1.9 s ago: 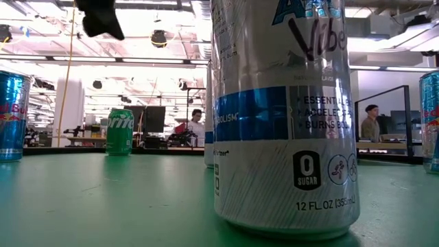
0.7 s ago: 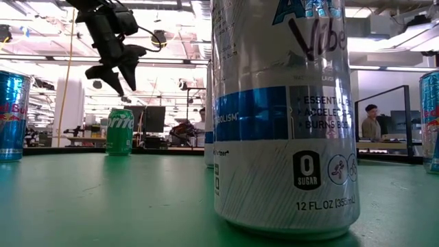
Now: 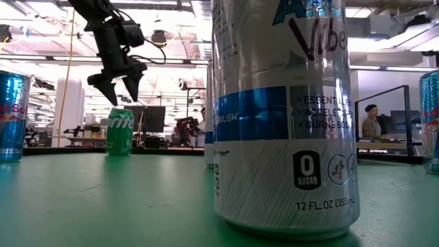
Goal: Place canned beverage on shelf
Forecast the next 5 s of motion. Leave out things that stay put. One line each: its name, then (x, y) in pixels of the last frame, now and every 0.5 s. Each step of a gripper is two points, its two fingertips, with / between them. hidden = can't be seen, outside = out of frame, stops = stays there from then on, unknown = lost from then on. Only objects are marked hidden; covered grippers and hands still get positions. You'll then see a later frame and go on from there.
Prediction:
green Sprite can: (120, 132) (120, 132) (121, 132) (128, 128) (164, 81) hidden hidden hidden hidden hidden hidden
robot's left gripper: (118, 105)/(136, 101) (119, 120)/(137, 117) (114, 121)/(130, 119) (120, 120)/(133, 117) (153, 83)/(164, 73) (210, 5)/outside (270, 40)/(285, 22) (276, 108)/(291, 100) (278, 110)/(293, 97) (286, 92)/(302, 74) (248, 34)/(256, 16)
robot's right gripper: (256, 41)/(257, 42) (256, 41)/(257, 42) (256, 41)/(257, 42) (255, 37)/(256, 38) (276, 36)/(277, 36) (298, 18)/(298, 19) (313, 23)/(314, 24) (319, 29)/(320, 30) stops

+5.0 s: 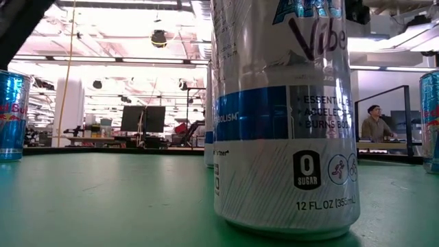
robot's left gripper: (248, 34)/(256, 16) outside outside (159, 4)/outside (161, 10)/outside (161, 11)/outside (160, 13)/outside (153, 6)/outside (148, 4)/outside stops
robot's right gripper: (318, 31)/(319, 32) (304, 18)/(305, 23) (308, 32)/(311, 49) (297, 76)/(305, 90) (287, 91)/(295, 102) (284, 104)/(292, 112) (284, 94)/(290, 103) (300, 70)/(300, 79) (303, 83)/(300, 89) (304, 104)/(300, 108) (309, 95)/(305, 99)

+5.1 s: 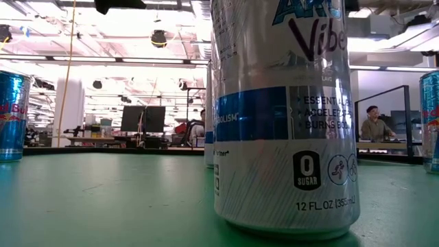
robot's right gripper: (314, 92)/(311, 96) (328, 90)/(329, 96) (318, 117)/(318, 117) (302, 114)/(302, 114) (297, 108)/(297, 109) (282, 102)/(282, 102) (283, 102)/(283, 102) stops

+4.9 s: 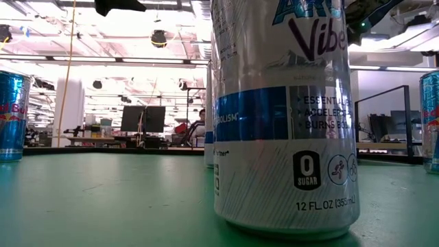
robot's left gripper: (148, 8)/outside (146, 12)/outside (129, 14)/outside outside outside outside outside outside outside outside outside
robot's right gripper: (286, 103)/(286, 103) (282, 101)/(282, 101) (265, 59)/(265, 59) (274, 14)/(274, 15) outside outside outside outside outside outside outside

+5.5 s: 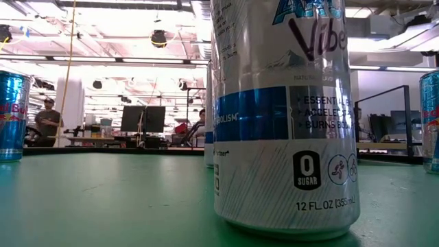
green Sprite can: hidden (144, 7) (209, 12) (220, 16) (230, 20) (235, 22) (235, 22) (236, 20) (236, 20) hidden hidden
robot's left gripper: outside outside (196, 11)/outside (213, 26)/(212, 11) (219, 26)/(222, 12) (218, 27)/(222, 13) (218, 27)/(222, 12) (220, 24)/(224, 9) (220, 24)/(224, 8) (207, 11)/outside (202, 7)/outside
robot's right gripper: (293, 8)/(293, 9) (306, 26)/(306, 26) (296, 23)/(296, 25) (265, 15)/(265, 18) (264, 11)/(263, 19) (259, 13)/(254, 36) (236, 9)/(231, 31) (225, 25)/(220, 44) (224, 26)/(222, 40) (256, 24)/(255, 40) (276, 59)/(284, 71)

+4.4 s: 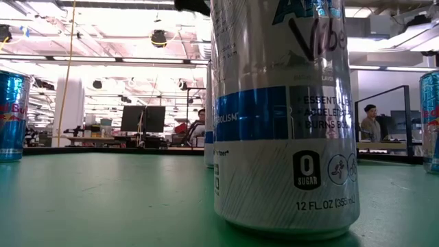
robot's left gripper: (212, 15)/outside (201, 9)/outside (191, 4)/outside stops
robot's right gripper: (246, 23)/(244, 38) (276, 50)/(282, 63) (286, 81)/(298, 89) (282, 103)/(296, 110) (276, 119)/(291, 124) (273, 121)/(288, 125) (272, 120)/(289, 125) (273, 127)/(288, 131) (283, 126)/(297, 127) (300, 126)/(314, 130) (309, 127)/(322, 130)

